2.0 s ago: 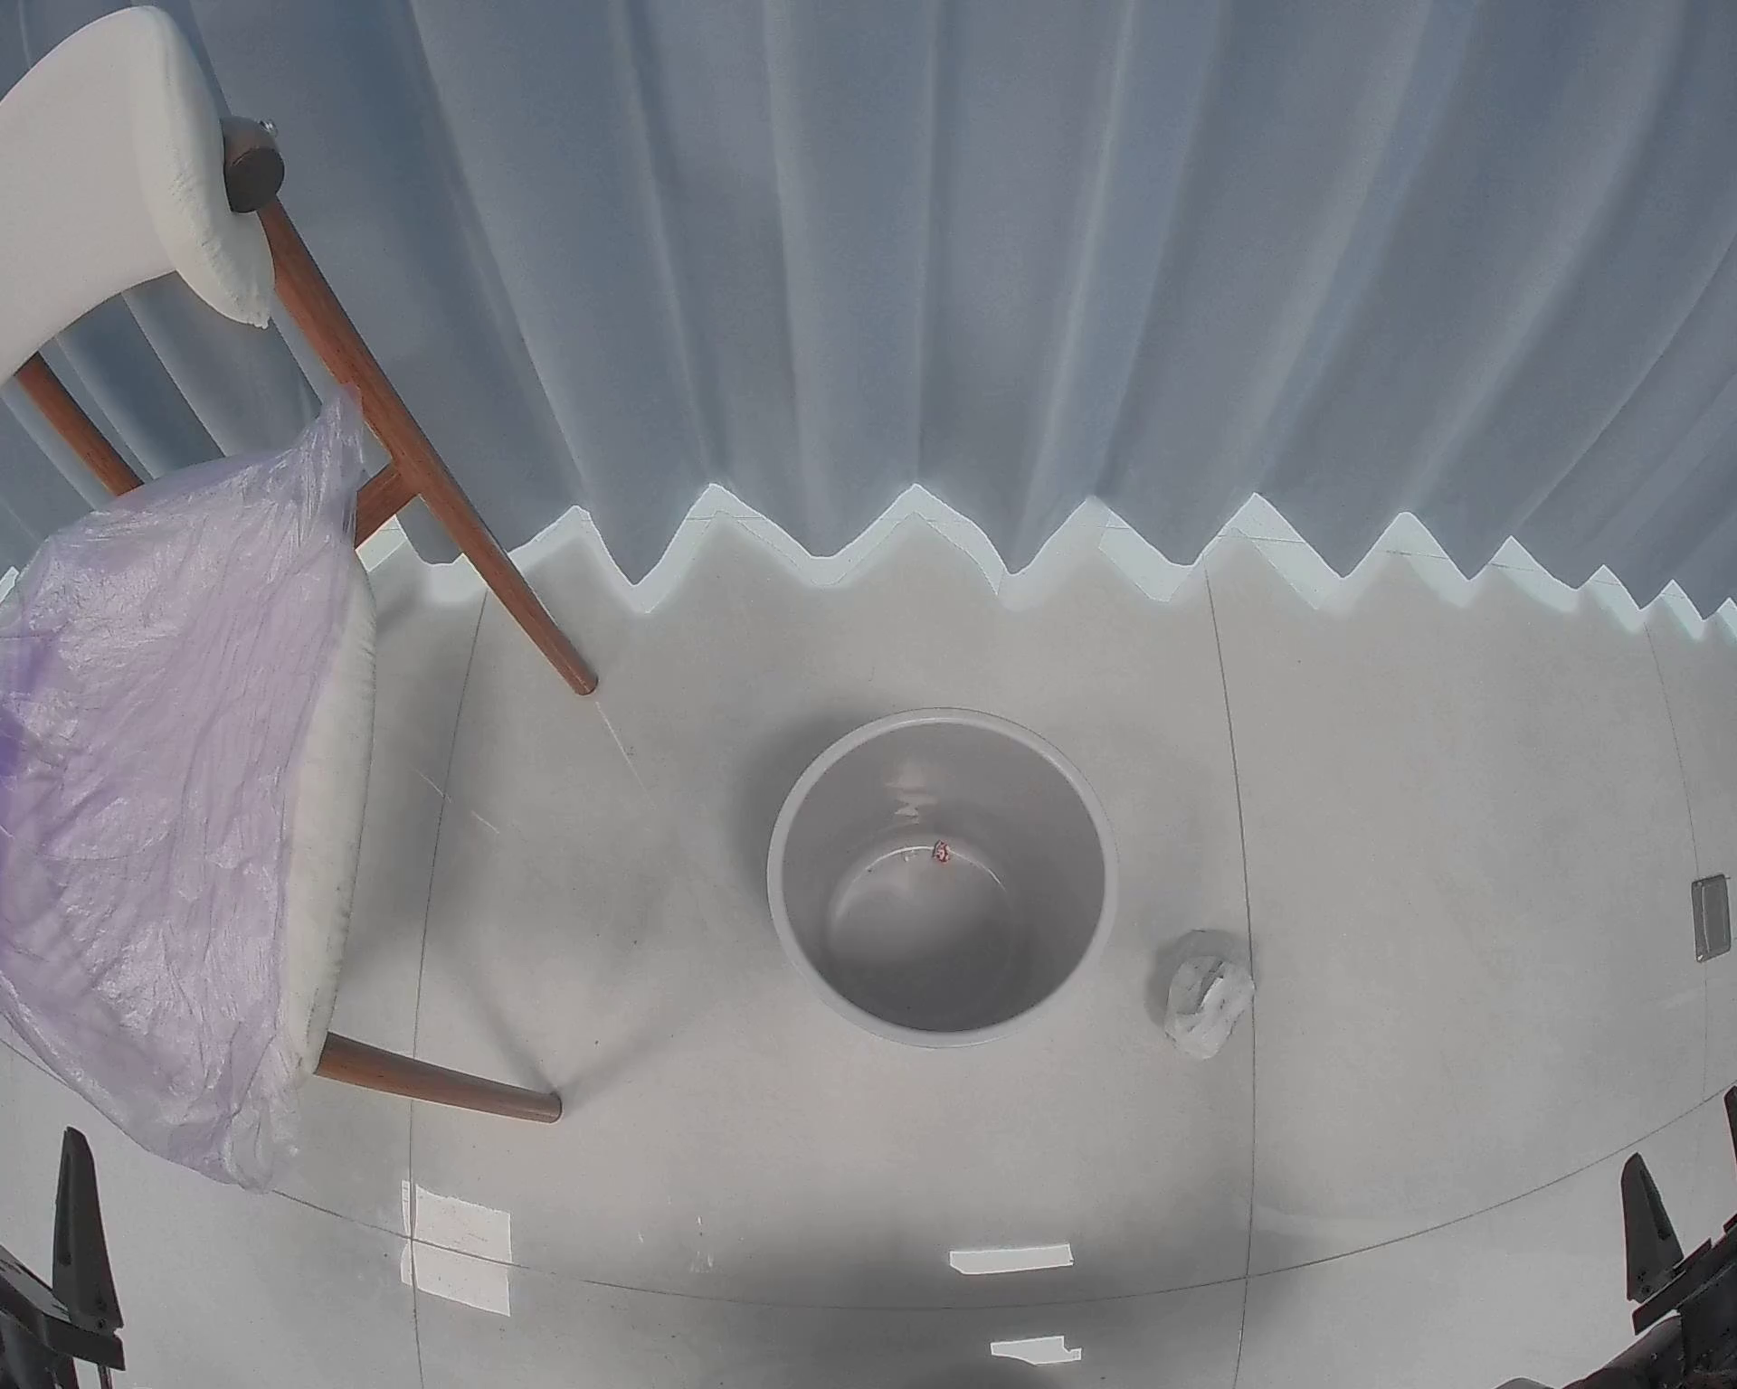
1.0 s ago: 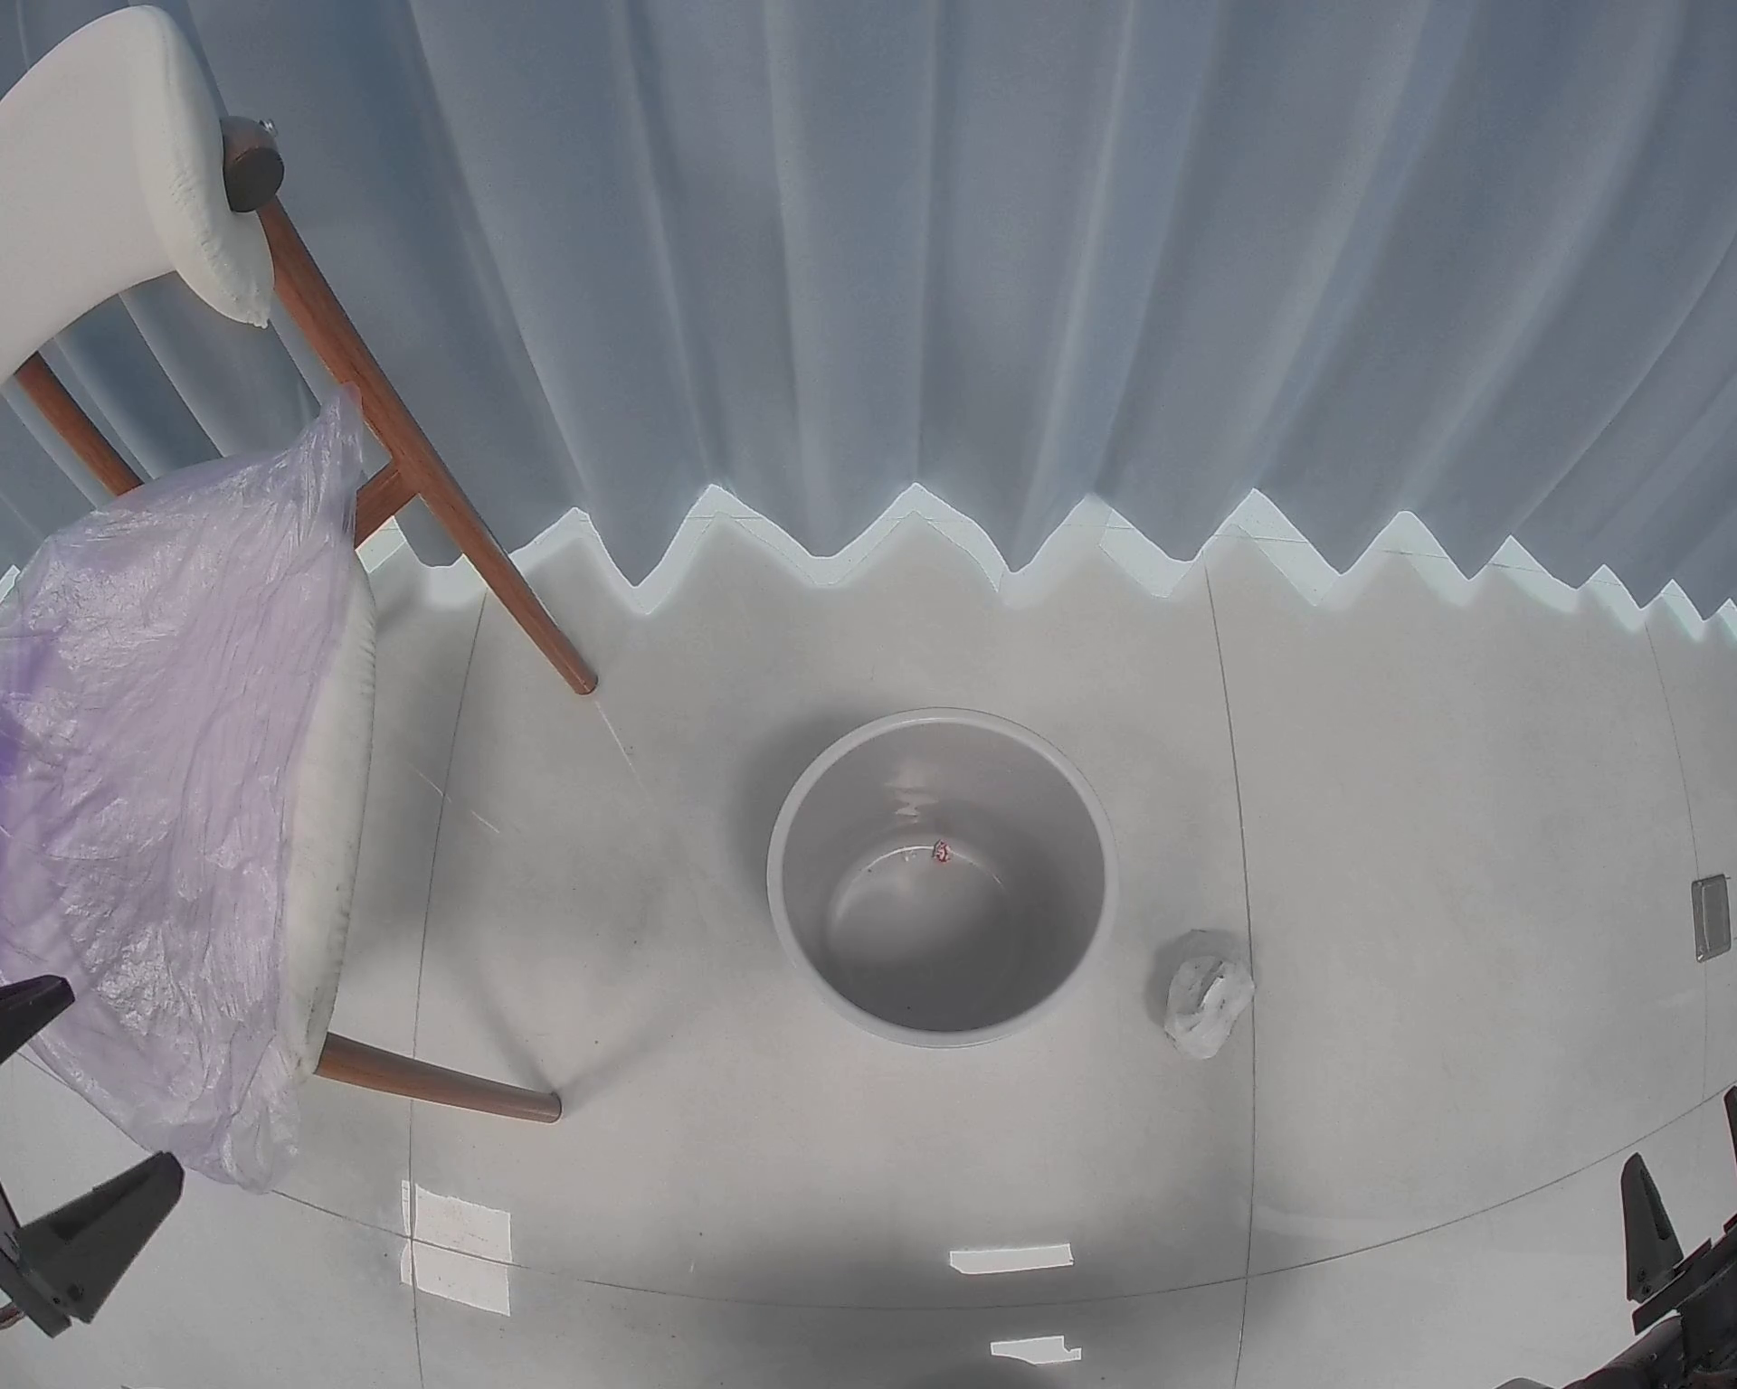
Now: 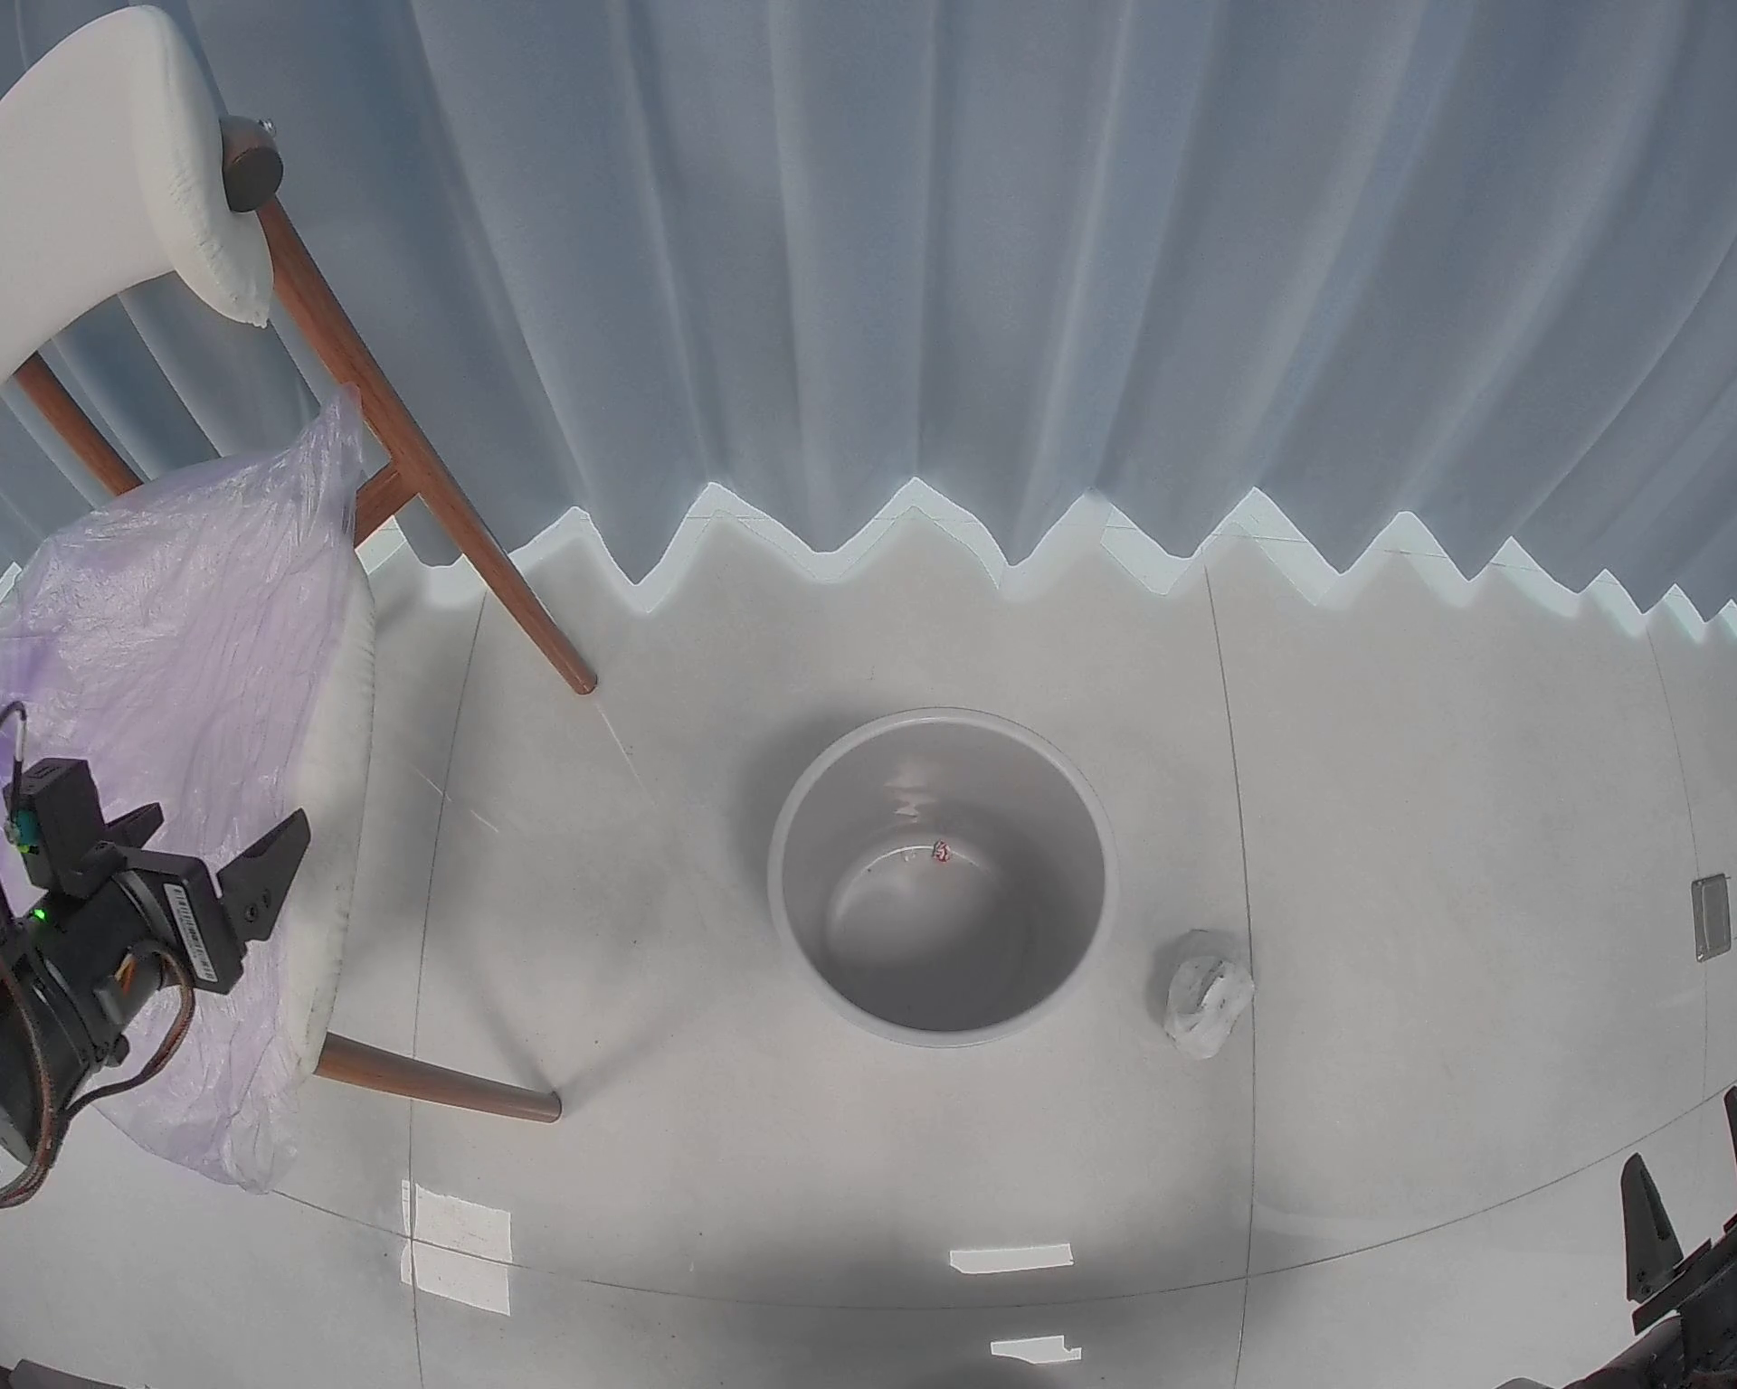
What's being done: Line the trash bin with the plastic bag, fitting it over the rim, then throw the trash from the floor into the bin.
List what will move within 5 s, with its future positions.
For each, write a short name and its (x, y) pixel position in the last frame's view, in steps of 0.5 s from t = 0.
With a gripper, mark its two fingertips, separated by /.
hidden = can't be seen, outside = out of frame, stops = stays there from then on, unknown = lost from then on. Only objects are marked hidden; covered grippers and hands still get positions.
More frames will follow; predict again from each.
purple plastic bag: (149, 792) (149, 792) (160, 790) (281, 785) (402, 780) (559, 768) (879, 757) (1077, 738) (1025, 755) (973, 773) (930, 783)
robot's left gripper: (159, 810)/(297, 821) (200, 830)/(336, 837) (273, 852)/(284, 852) (296, 797)/(302, 797) (409, 763)/(415, 764) (728, 619)/(736, 621) (1078, 506)/(1087, 506) (1159, 537)/(1168, 537) (958, 715)/(965, 715) (810, 766)/(818, 767) (739, 843)/(746, 843)

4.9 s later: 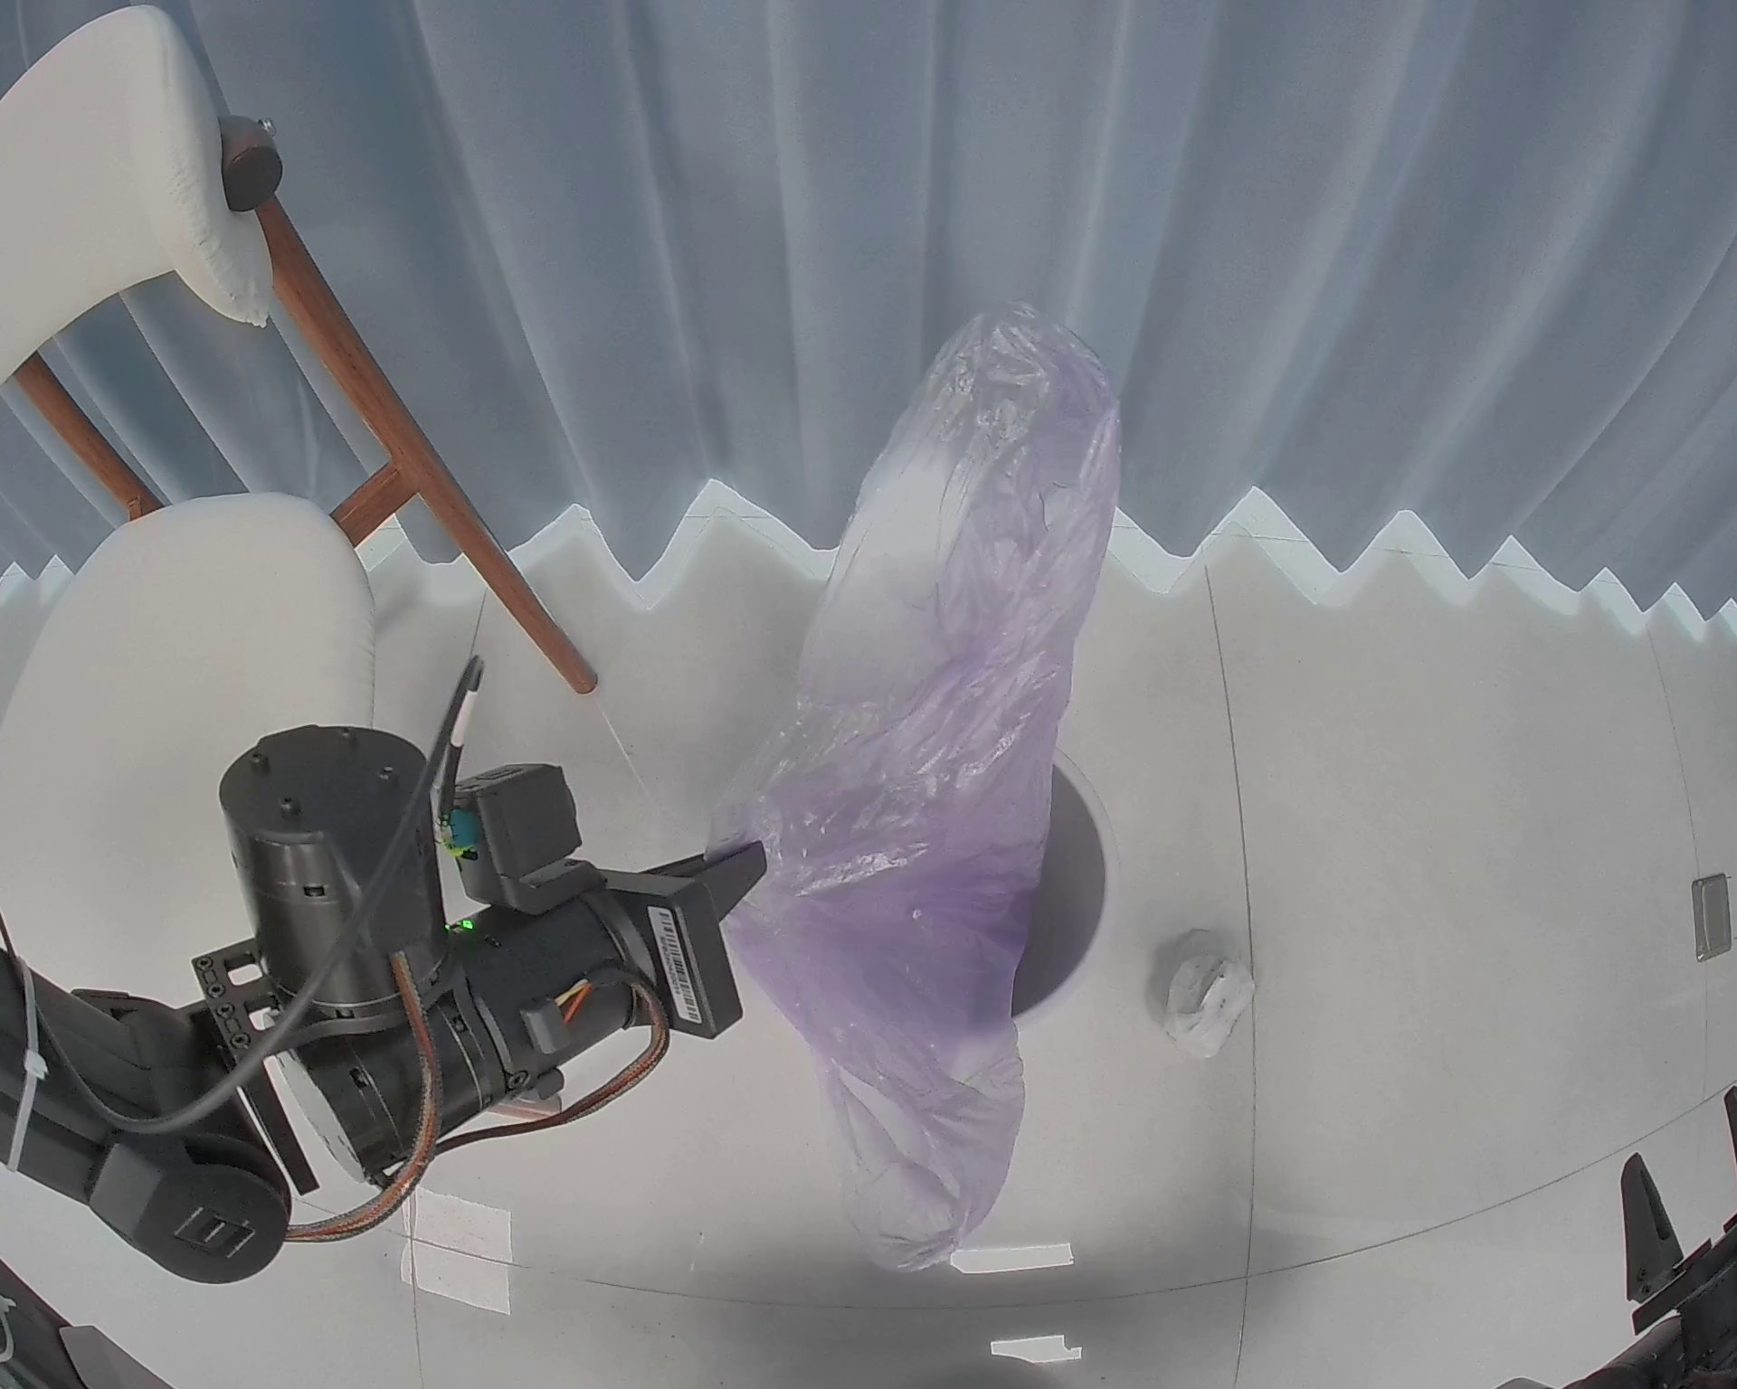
purple plastic bag: (931, 787) (928, 769) (925, 752) (916, 735) (896, 723) (893, 719) (899, 724) (914, 722) (959, 701) (976, 749) (968, 830)
robot's left gripper: (748, 854)/(756, 855) (721, 727)/(729, 727) (737, 733)/(744, 733) (702, 698)/(710, 697) (698, 680)/(706, 679) (701, 673)/(709, 673) (707, 678)/(715, 677) (717, 685)/(725, 684) (737, 712)/(744, 711) (774, 766)/(781, 765) (760, 788)/(767, 787)
robot's right gripper: (1636, 1161)/(1728, 1101) (1632, 1165)/(1726, 1102) (1669, 1141)/(1684, 1130) outside (1423, 987)/(1426, 984) (1057, 1135)/(1063, 1130) (722, 1299)/(729, 1294) (680, 1097)/(686, 1094) (782, 904)/(789, 903) (837, 866)/(843, 866) (887, 1133)/(894, 1131)

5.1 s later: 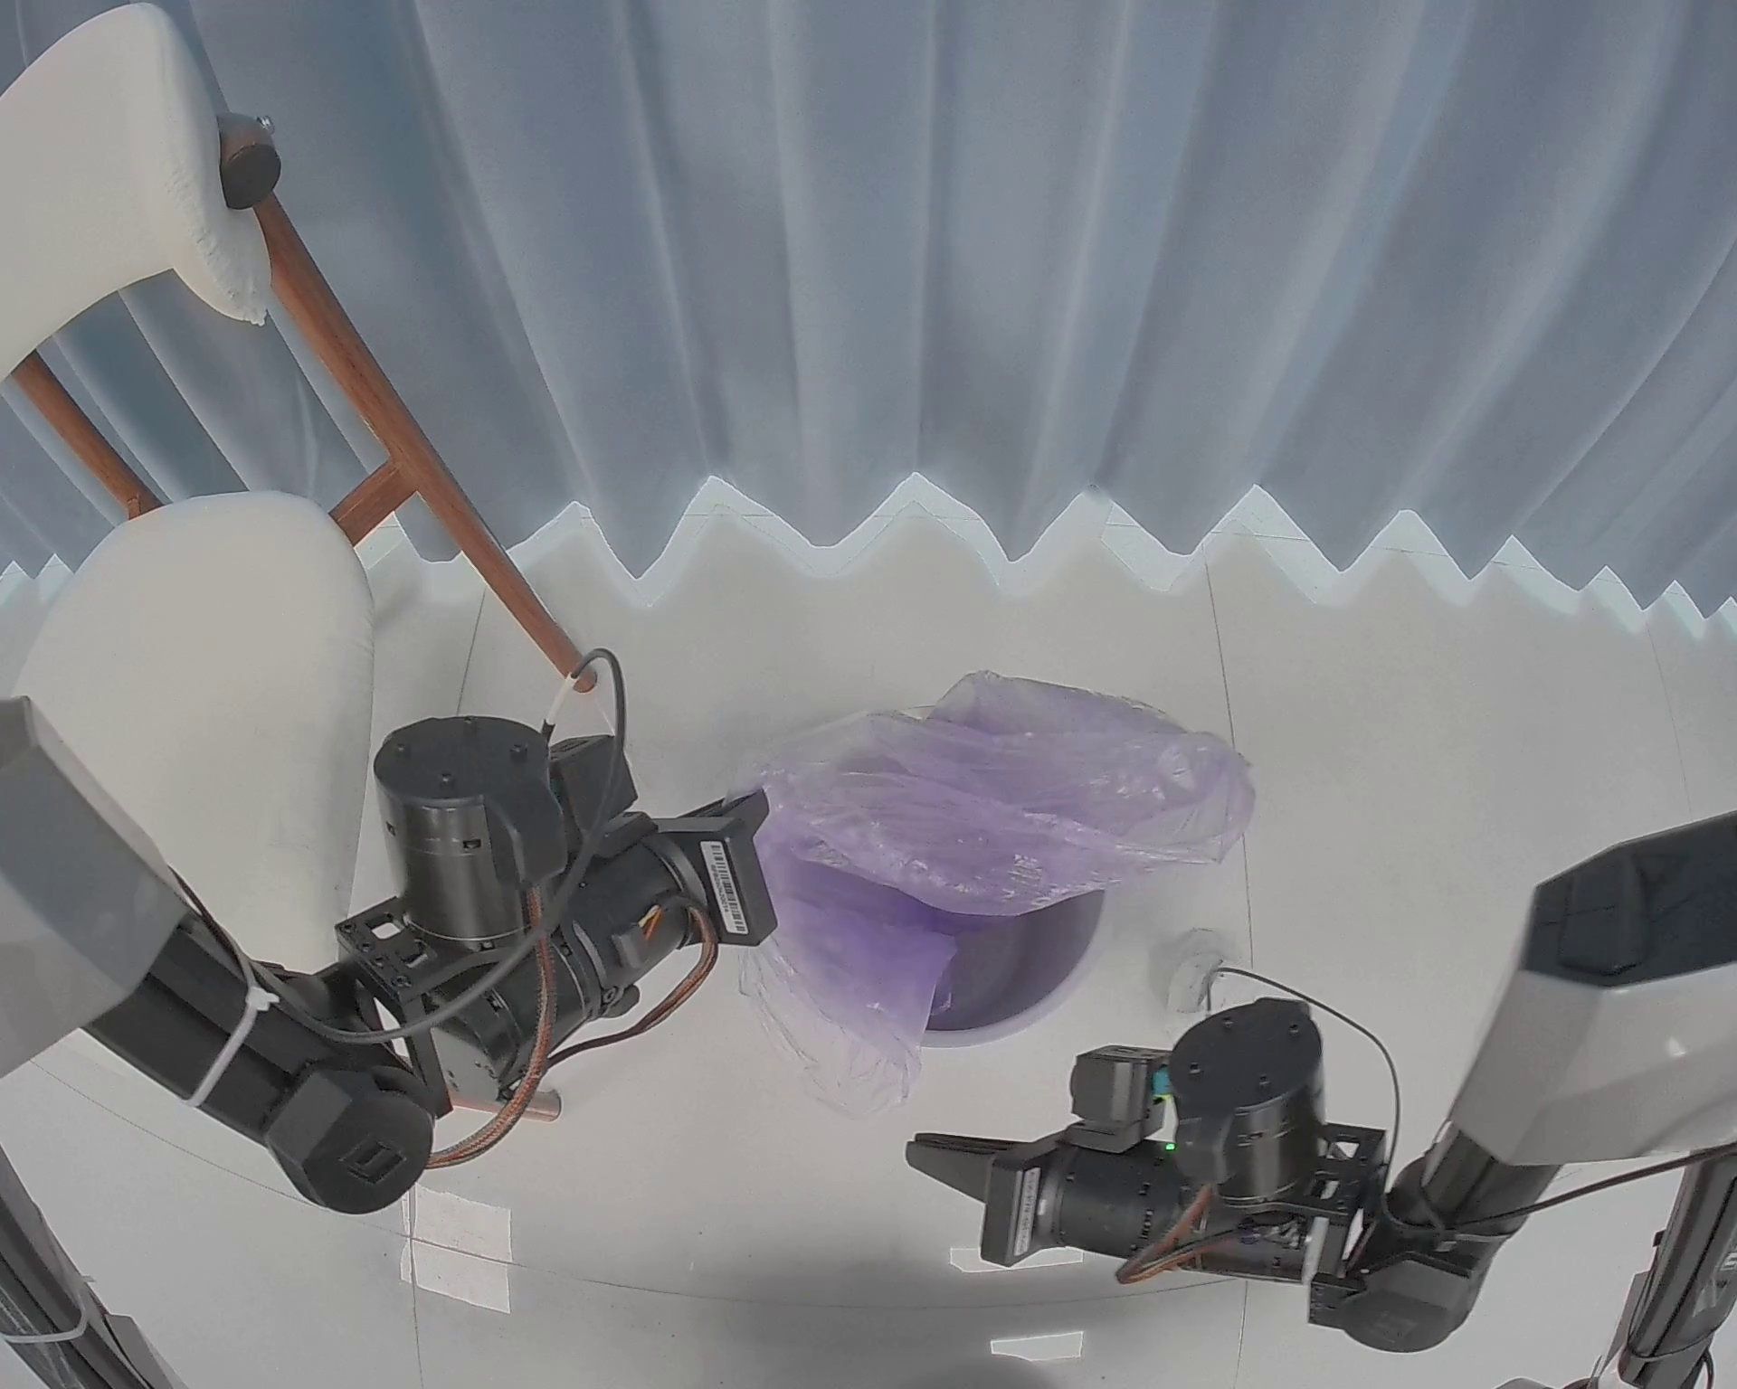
purple plastic bag: (966, 846) (961, 837) (987, 846) (989, 862) (991, 865) (996, 864) (996, 863) (996, 862) (1004, 861) stops
robot's left gripper: (750, 801)/(757, 800) (711, 792)/(719, 792) (744, 811)/(752, 812) (753, 827)/(760, 828) (755, 823)/(763, 823) (762, 824)/(769, 825) (762, 821)/(769, 822) (764, 793)/(772, 794) (769, 804)/(777, 805) (781, 807)/(809, 813) (669, 892)/(829, 964)
robot's right gripper: (918, 1153)/(925, 1150) (1099, 894)/(1105, 893) (1139, 889)/(1193, 889) (1241, 772)/(1337, 811) (1279, 793)/(1374, 830) (1223, 827)/(1333, 859) (1215, 778)/(1328, 820) (1203, 857)/(1318, 886) (1189, 802)/(1249, 820) (1213, 803)/(1220, 805) (1243, 796)/(1249, 797)

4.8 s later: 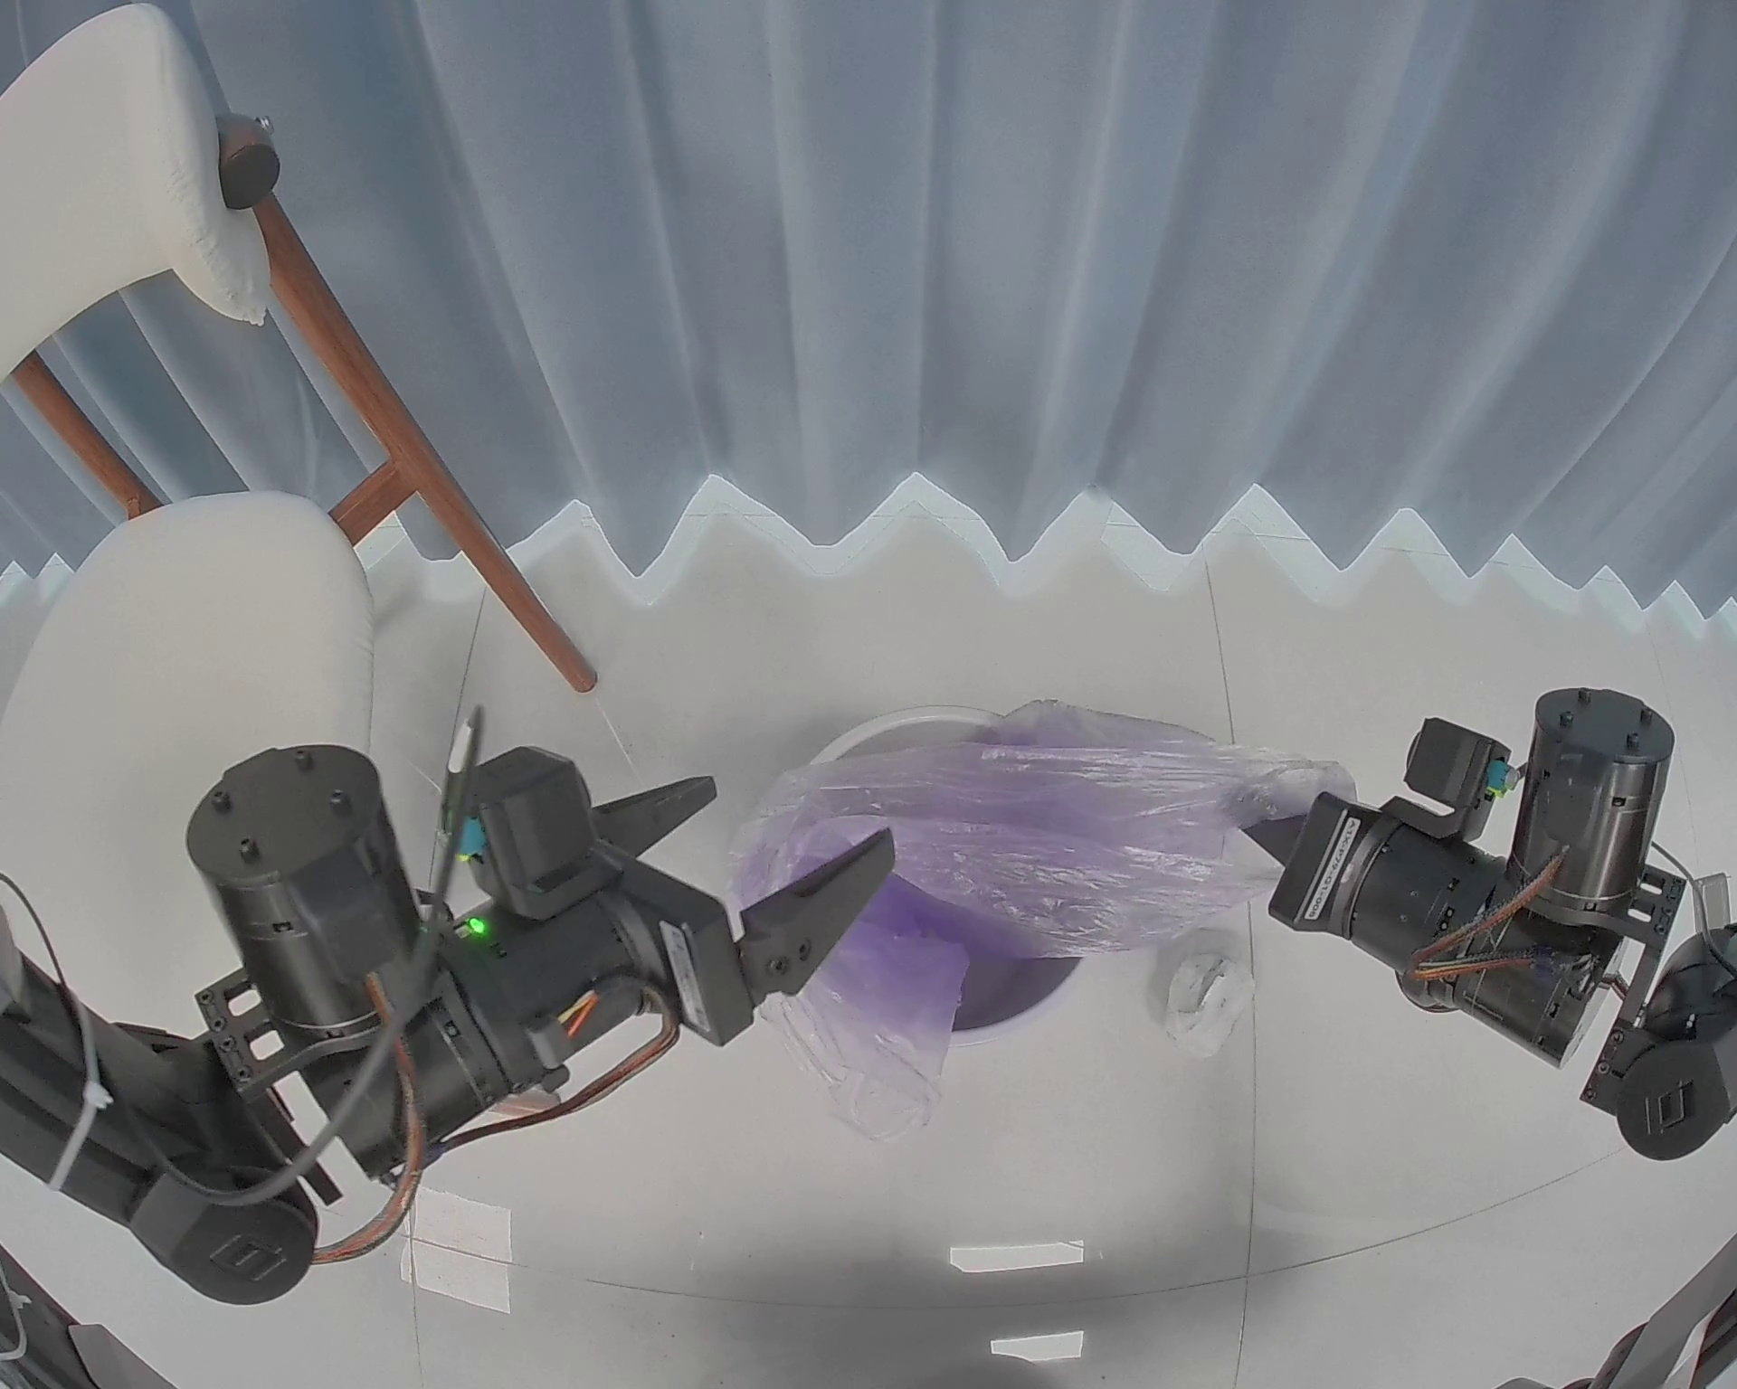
purple plastic bag: (1002, 871) (1012, 879) (1040, 874) (1054, 869) (1065, 870) (1067, 869) (1065, 872) (1064, 869) (1070, 862) stops
robot's left gripper: (708, 786)/(878, 843) (604, 915)/(757, 965) (617, 859)/(759, 885) (658, 871)/(799, 899) (666, 915)/(804, 947) (680, 931)/(825, 980) (731, 874)/(882, 925) (744, 843)/(888, 885) (744, 913)/(881, 955) (689, 896)/(820, 928) (711, 925)/(825, 957)
robot's right gripper: (1231, 804)/(1237, 806) (1256, 788)/(1262, 789) (1287, 759)/(1292, 761) (1289, 762)/(1294, 763) (1290, 759)/(1295, 761) (1289, 761)/(1294, 763) (1288, 774)/(1294, 775) (1286, 776)/(1292, 777) (1294, 733)/(1300, 735) (1305, 702)/(1309, 704) (1311, 689)/(1316, 691)

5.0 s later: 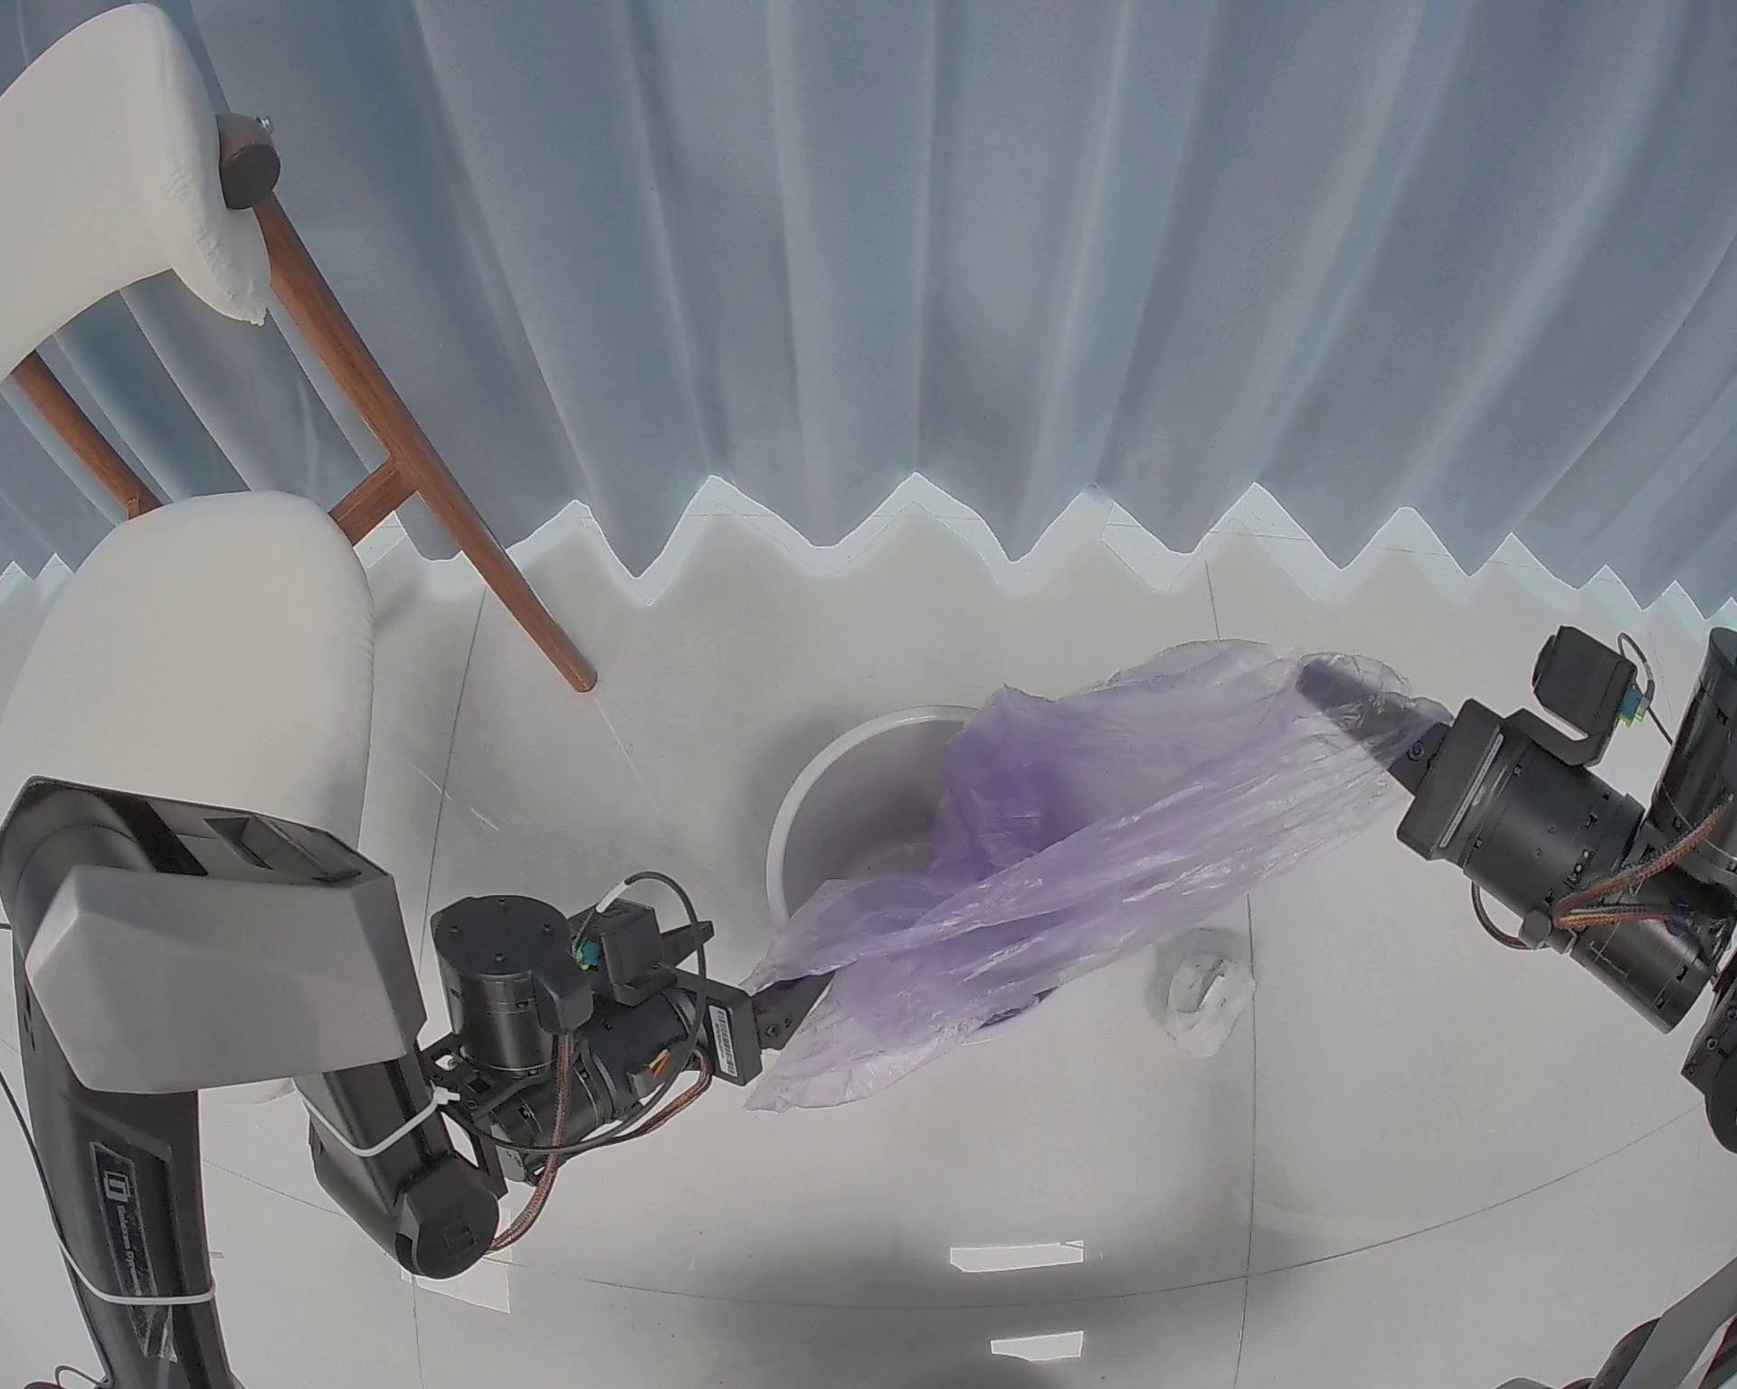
purple plastic bag: (1075, 855) (1039, 870) (991, 833) (950, 790) (948, 782) (948, 779) (955, 779) (958, 776) (966, 781) (929, 852) (894, 917)
robot's left gripper: (711, 925)/(825, 957) (783, 906)/(789, 908) (749, 747)/(755, 747) (776, 648)/(782, 646) (758, 654)/(763, 652) (732, 661)/(737, 658) (755, 674)/(760, 672) (761, 676)/(766, 674) (753, 687)/(759, 684) (707, 763)/(712, 762) (660, 807)/(666, 806)
robot's right gripper: (1311, 689)/(1316, 691) (1272, 742)/(1277, 744) (1172, 715)/(1177, 717) (1177, 641)/(1182, 643) (1190, 618)/(1195, 619) (1164, 671)/(1171, 672) (1126, 694)/(1212, 724) (1110, 690)/(1188, 720) (1160, 808)/(1166, 810) (1147, 964)/(1154, 965) (1060, 1166)/(1068, 1165)

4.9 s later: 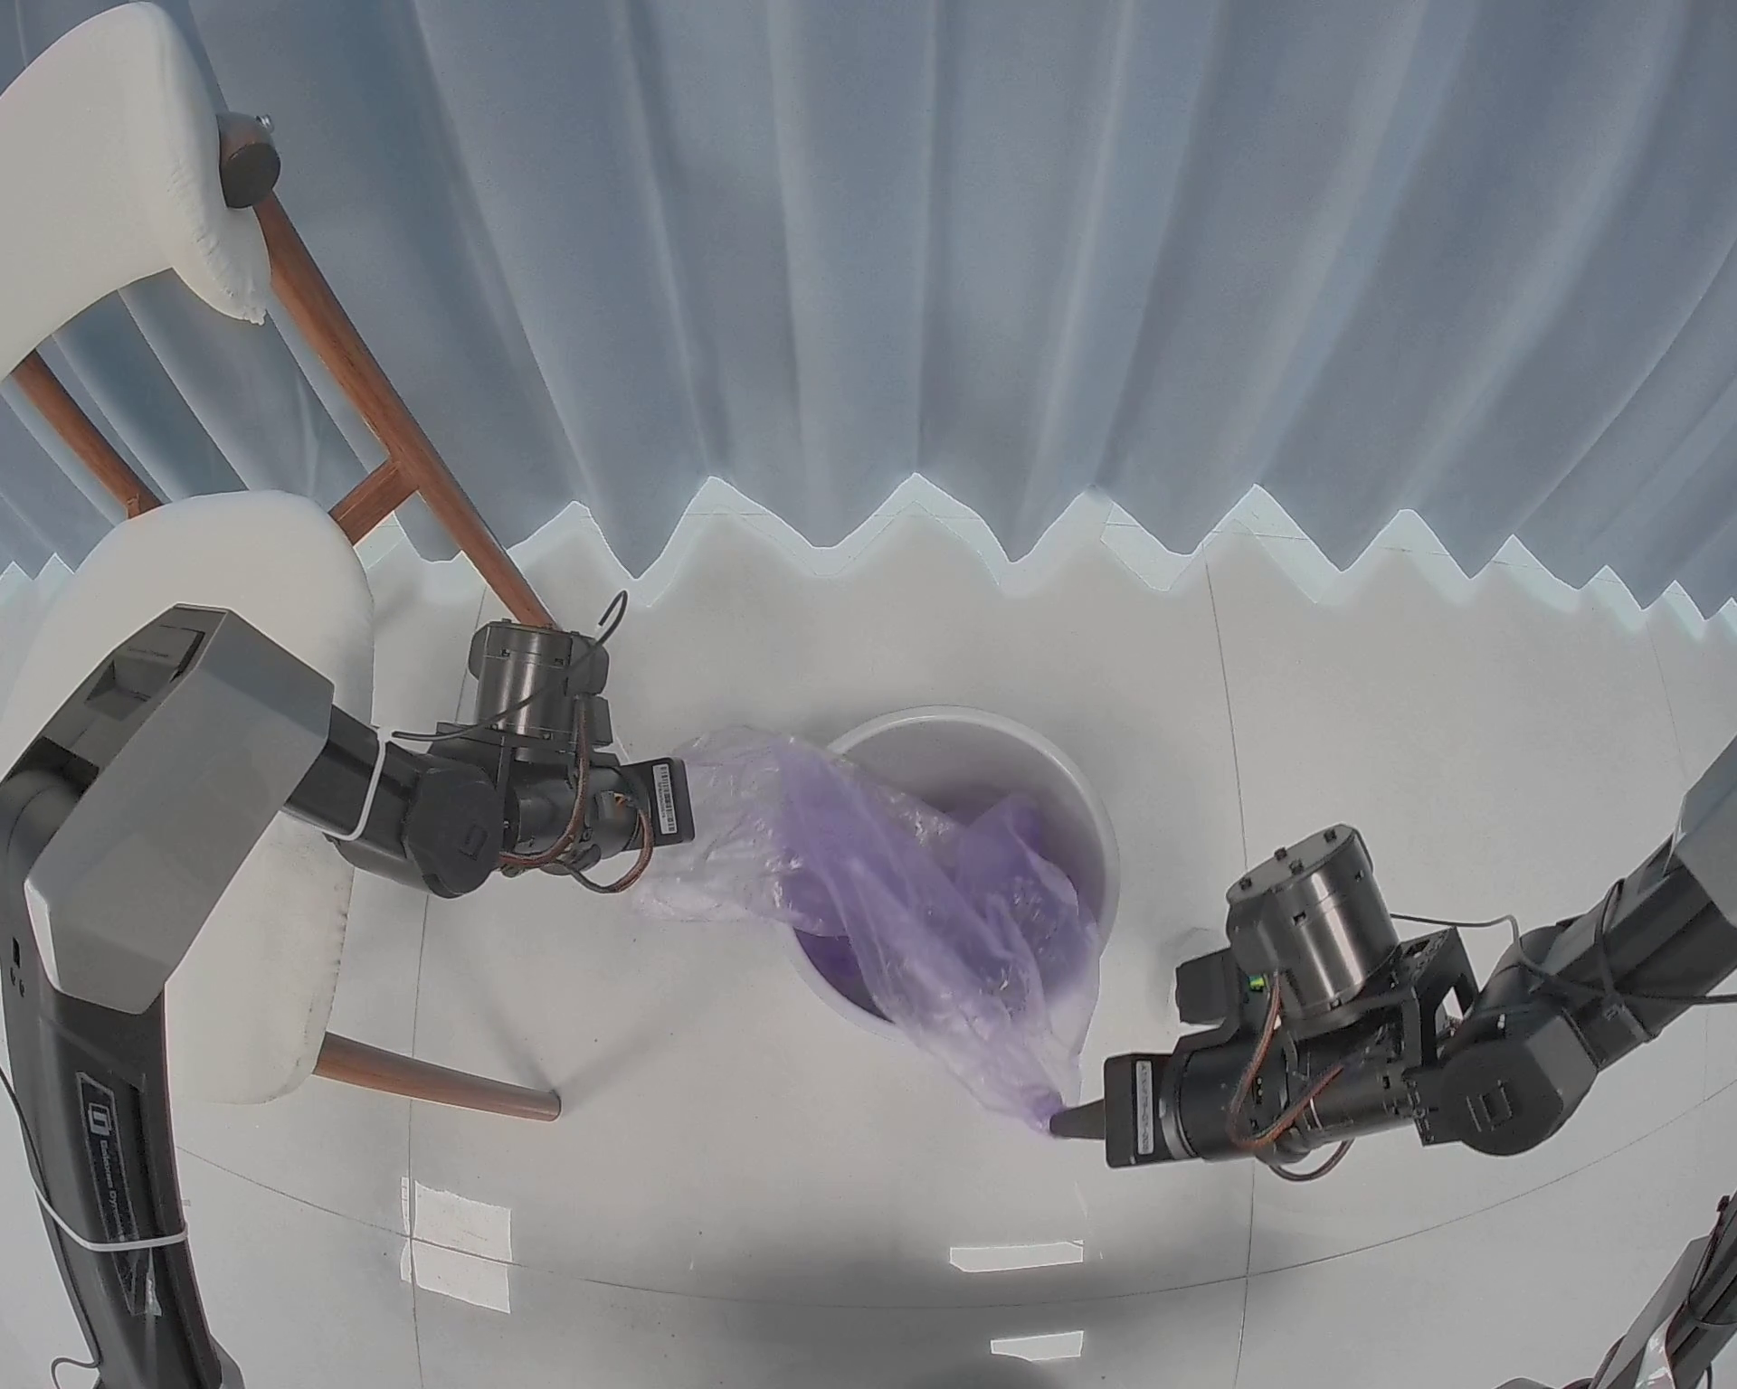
purple plastic bag: (898, 909) (877, 951) (876, 960) (888, 945) (898, 934) (895, 935) (888, 931) (877, 922) (877, 916) (878, 903) (889, 863)
robot's left gripper: (669, 805)/(675, 804) (639, 791)/(645, 790) (663, 791)/(668, 790) (682, 743)/(688, 742) (698, 735)/(703, 734) (709, 729)/(715, 728) (717, 718)/(723, 717) (722, 692)/(728, 691) (730, 674)/(736, 672) (725, 665)/(731, 664) (734, 635)/(740, 634)
robot's right gripper: (1062, 1127)/(1069, 1127) (1062, 1198)/(1069, 1197) (1062, 1144)/(1069, 1144) (1091, 1073)/(1098, 1073) (1087, 1134)/(1205, 1086) (999, 1185)/(1121, 1098) (839, 1076)/(970, 996) (787, 1011)/(917, 939) (815, 972)/(937, 909) (869, 910)/(876, 906) (984, 765)/(991, 762)

